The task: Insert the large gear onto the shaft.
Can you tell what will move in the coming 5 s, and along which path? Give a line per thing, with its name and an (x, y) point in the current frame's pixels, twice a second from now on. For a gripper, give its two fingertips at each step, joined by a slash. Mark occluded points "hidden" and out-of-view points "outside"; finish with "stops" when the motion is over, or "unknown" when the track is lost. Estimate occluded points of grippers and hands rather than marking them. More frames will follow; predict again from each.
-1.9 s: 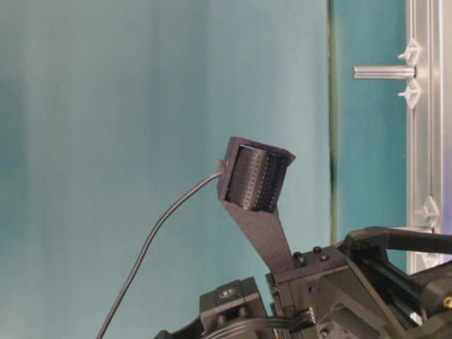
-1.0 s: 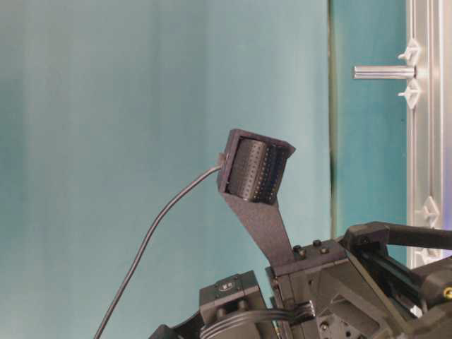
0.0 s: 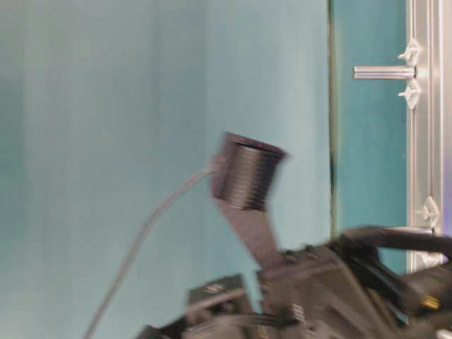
large blue gear: hidden hidden hidden (343, 84) (362, 60) (357, 60) (356, 62) (358, 64) (360, 69) (358, 70) (356, 72)
black robot gripper: outside outside outside (339, 88)/(314, 85) (359, 59)/(331, 59) (353, 59)/(328, 58) (352, 61)/(326, 61) (356, 63)/(328, 62) (356, 68)/(330, 67) (354, 69)/(329, 69) (351, 70)/(329, 70)

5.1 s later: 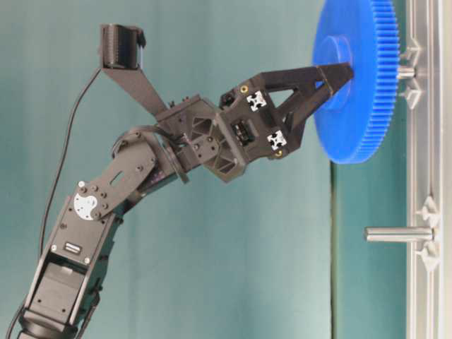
large blue gear: (356, 72) (356, 72) (356, 71) (357, 71) (357, 72) (368, 72) (404, 73) stops
black robot gripper: (351, 71)/(329, 71) (350, 69)/(329, 70) (350, 67)/(330, 69) (351, 67)/(330, 68) (350, 65)/(330, 67) (346, 64)/(328, 67) (340, 73)/(321, 75) (337, 97)/(319, 97) (288, 134)/(275, 137) (260, 187)/(243, 185) (226, 243)/(214, 232)

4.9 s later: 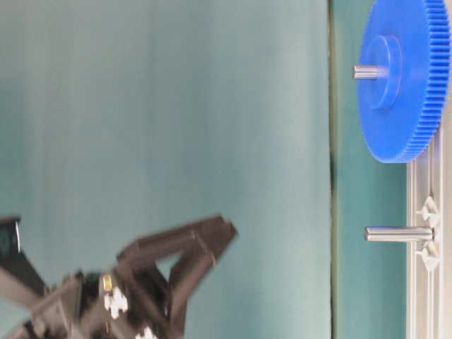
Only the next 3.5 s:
black robot gripper: (234, 230)/(221, 221) (200, 283)/(192, 264) (192, 338)/(184, 307) (198, 325)/(191, 313) (206, 326)/(199, 321) (212, 332)/(205, 328) (214, 335)/(207, 331) (217, 338)/(209, 334)

